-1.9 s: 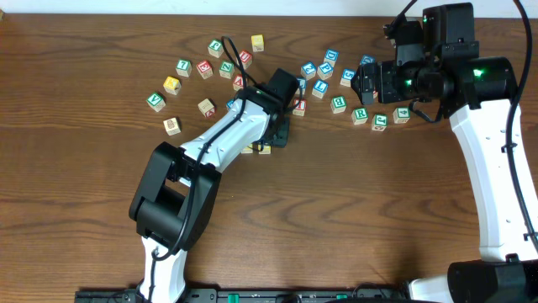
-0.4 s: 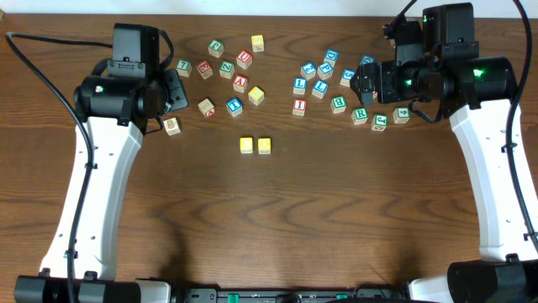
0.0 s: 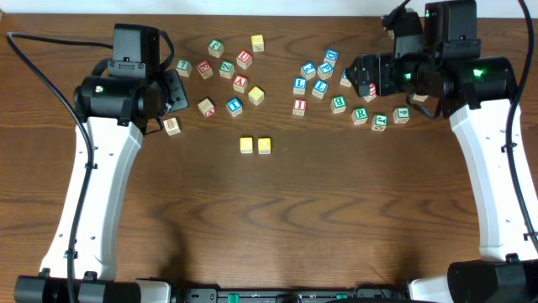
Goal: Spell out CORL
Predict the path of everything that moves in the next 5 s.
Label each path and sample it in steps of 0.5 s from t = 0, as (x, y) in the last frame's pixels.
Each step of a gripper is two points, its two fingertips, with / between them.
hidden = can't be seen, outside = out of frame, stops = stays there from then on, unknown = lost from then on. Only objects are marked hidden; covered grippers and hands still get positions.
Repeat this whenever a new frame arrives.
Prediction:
green R block: (360, 116) (360, 116) (360, 116) (360, 115) (360, 114) (355, 114) (349, 115) (343, 116) stops
robot's right gripper: (346, 71)/(387, 64) (328, 71)/(366, 67) (340, 101)/(369, 100) (345, 113)/(365, 111) (350, 114)/(366, 112) (345, 114)/(361, 112) (341, 115)/(357, 113) (339, 107)/(358, 104) (338, 103)/(358, 103) (337, 110)/(356, 112) (335, 117)/(351, 119)

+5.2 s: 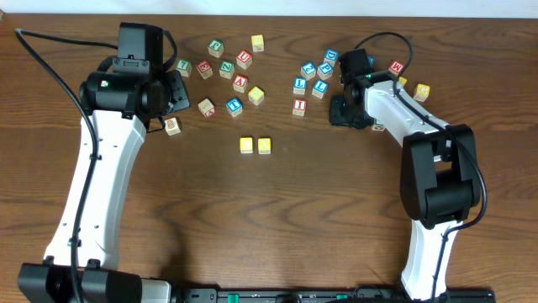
green R block: hidden (340, 117) (341, 117) (339, 123) (300, 138) (283, 144) stops
robot's right gripper: (336, 119)/(349, 120) (335, 114)/(348, 115) (337, 113)/(347, 114) (339, 120)/(345, 121) (294, 137)/(301, 136) (277, 143)/(284, 143) (278, 145)/(285, 145) (275, 142)/(287, 142) (274, 119)/(290, 119) (290, 72)/(310, 73) (294, 63)/(311, 64)

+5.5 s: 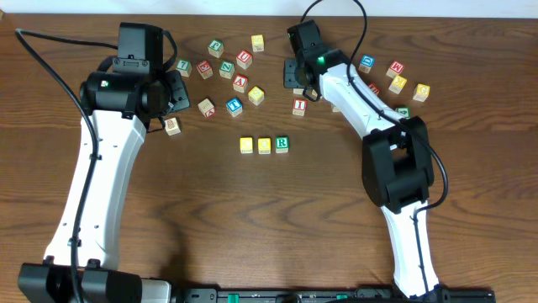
blue L block: (299, 86) hidden hidden hidden (302, 129) (300, 143) stops
robot's left gripper: (155, 100)/(178, 93) (155, 99)/(178, 93) (155, 99)/(178, 93) (155, 100)/(178, 93) (155, 99)/(178, 93) (155, 100)/(178, 93) (155, 99)/(178, 93) (155, 100)/(178, 93) (156, 101)/(178, 95) (166, 120)/(185, 115) (194, 130)/(203, 129)
robot's right gripper: (290, 76)/(306, 77) (293, 83)/(303, 84) (296, 85)/(303, 85) (309, 81)/(317, 80) (295, 134)/(302, 133) (295, 141)/(302, 141) (291, 141)/(305, 140) (293, 141)/(306, 140) (311, 120)/(327, 121) (317, 137)/(330, 138) (315, 145)/(326, 147)

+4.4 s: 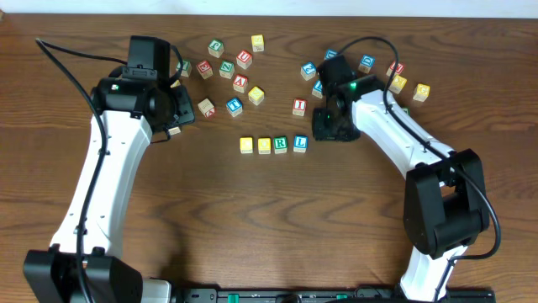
yellow C block: (246, 146) (246, 146) (246, 146) (246, 146) (246, 146) (251, 146) (256, 146) stops
robot's left gripper: (164, 117)/(183, 112) (187, 129)/(198, 127) (210, 135)/(214, 135) (226, 137)/(229, 137) (232, 142)/(234, 142) (240, 143)/(241, 144) (246, 144)/(248, 144) stops
robot's right gripper: (318, 136)/(332, 137) (316, 144)/(327, 145) (313, 145)/(325, 147) (311, 146)/(323, 147) (311, 146)/(323, 147) (311, 146)/(323, 147) (311, 146)/(323, 147) (311, 145)/(323, 147) (314, 140)/(328, 140) (306, 129)/(316, 129) (299, 132)/(308, 131)

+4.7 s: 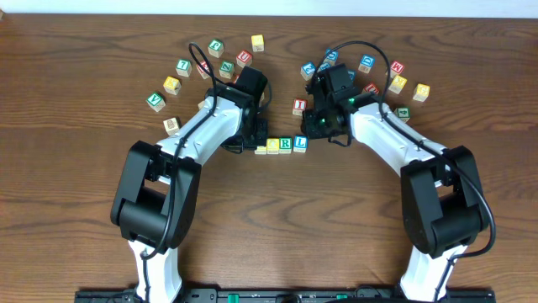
robot's left gripper: (250, 144)/(252, 144) (250, 144)/(252, 144) (250, 144)/(252, 144) (250, 144)/(252, 144) (250, 144)/(252, 144) (250, 144)/(252, 144) (250, 144)/(252, 144) (247, 144)/(252, 144) (222, 119)/(230, 119) (193, 99)/(209, 98) (172, 97)/(199, 93)
robot's right gripper: (302, 128)/(312, 127) (298, 133)/(307, 132) (298, 132)/(307, 131) (316, 140)/(325, 140) (315, 145)/(324, 145) (305, 146)/(314, 146) (306, 146)/(314, 146) (317, 137)/(326, 137) (319, 129)/(331, 129) (318, 129)/(332, 129) (317, 134)/(336, 133)

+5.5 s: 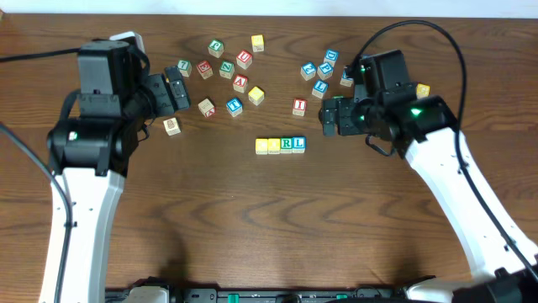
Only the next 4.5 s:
robot's right gripper: (321, 115)/(362, 112) (326, 111)/(369, 108) (324, 104)/(367, 100) (328, 97)/(372, 94) (344, 85)/(391, 82) (389, 87)/(437, 91) (402, 141)/(447, 146) (398, 160)/(442, 163) (394, 169)/(436, 173) (394, 169)/(437, 173)

